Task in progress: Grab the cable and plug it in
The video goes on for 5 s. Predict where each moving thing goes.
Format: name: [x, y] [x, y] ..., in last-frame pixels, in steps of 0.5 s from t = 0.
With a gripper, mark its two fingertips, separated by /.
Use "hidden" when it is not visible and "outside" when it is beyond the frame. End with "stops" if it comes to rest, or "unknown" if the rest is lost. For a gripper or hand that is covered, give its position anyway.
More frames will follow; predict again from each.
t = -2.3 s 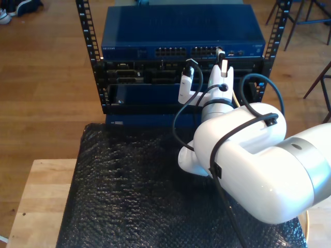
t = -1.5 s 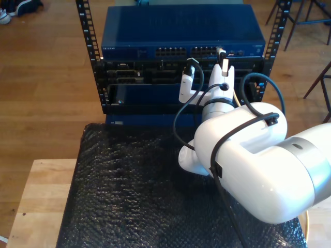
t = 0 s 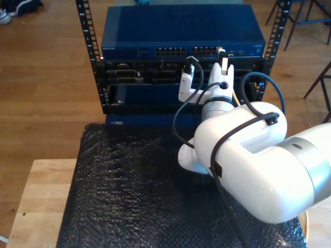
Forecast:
robot's right gripper: [222, 57]/[223, 55] [222, 57]/[223, 54] [222, 56]/[223, 53] [221, 58]/[222, 56] [220, 60]/[221, 53] [221, 59]/[223, 49] [222, 70]/[225, 54] [237, 72]/[242, 50] [251, 69]/[261, 36] [302, 76]/[311, 40] outside

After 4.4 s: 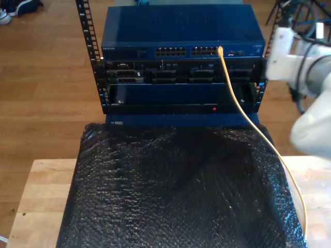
robot's right gripper: [292, 75]/[301, 40] outside outside outside outside outside outside outside outside outside outside

